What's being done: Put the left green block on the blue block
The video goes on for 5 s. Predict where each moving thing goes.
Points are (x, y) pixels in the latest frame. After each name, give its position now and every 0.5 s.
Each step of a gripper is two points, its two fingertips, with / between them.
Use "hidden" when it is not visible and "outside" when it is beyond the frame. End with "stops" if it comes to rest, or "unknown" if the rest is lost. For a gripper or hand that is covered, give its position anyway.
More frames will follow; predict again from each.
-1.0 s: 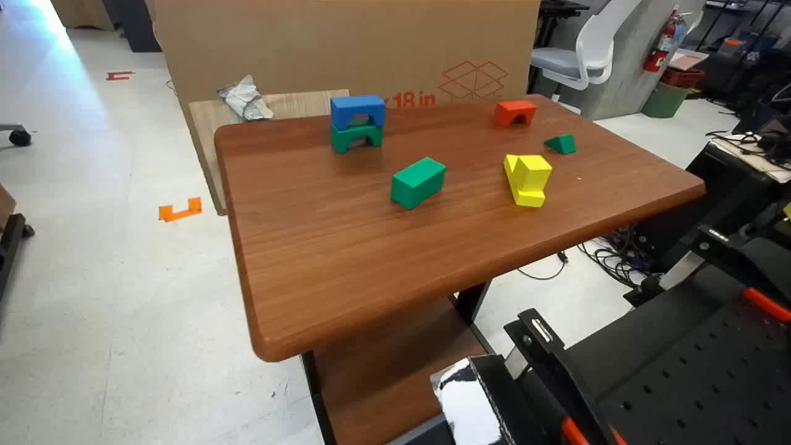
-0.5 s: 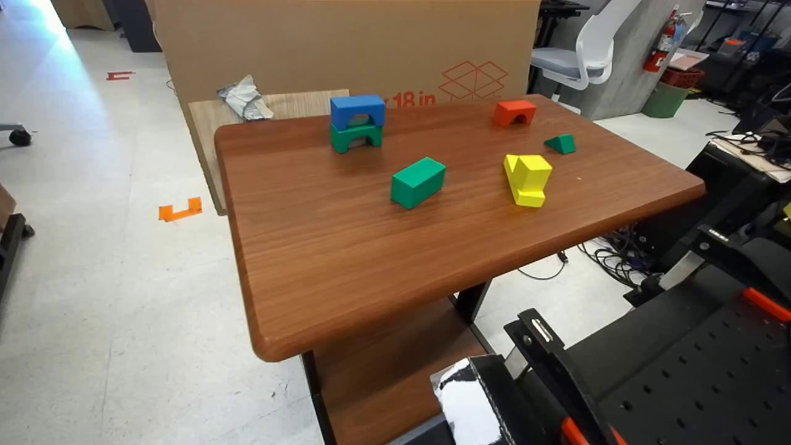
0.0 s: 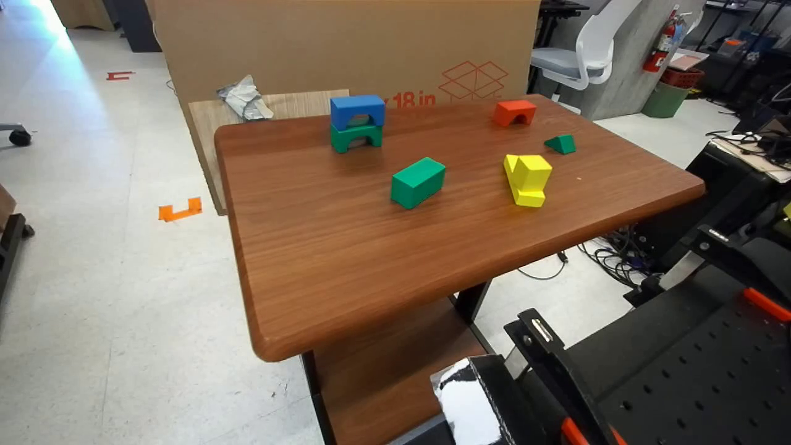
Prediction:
green rectangular block: (418, 183) (418, 183) (418, 183) (418, 183) (418, 183) (418, 183) (418, 183) (418, 183) (418, 183) (419, 183) (413, 159)
gripper: outside outside outside outside (507, 27)/(441, 39) (494, 84)/(434, 103) (477, 122)/(419, 146) (466, 142)/(414, 174) (454, 149)/(402, 183) (451, 172)/(402, 207) (429, 164)/(394, 187)

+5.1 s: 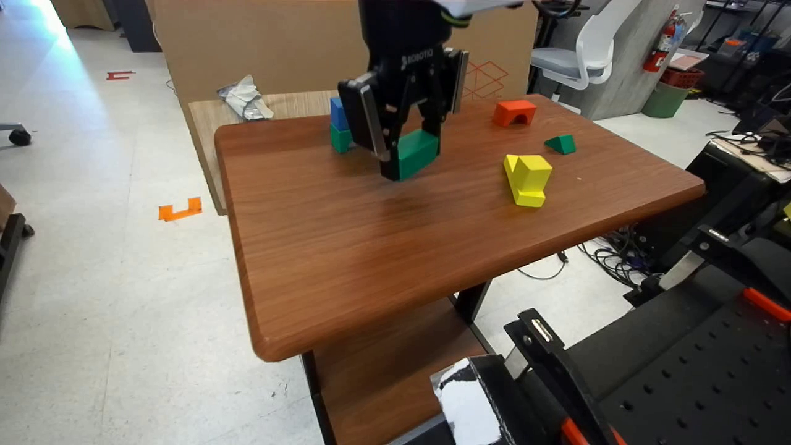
green rectangular block: (412, 155) (410, 64) (406, 36) (389, 48) (375, 61) (368, 68) (362, 73) (360, 85) stops
gripper: (428, 155)/(393, 178) (427, 70)/(382, 80) (429, 47)/(380, 48) (412, 63)/(362, 63) (399, 75)/(350, 75) (388, 81)/(338, 82) (387, 85)/(337, 87) (385, 95)/(336, 99) (384, 92)/(336, 95) stops

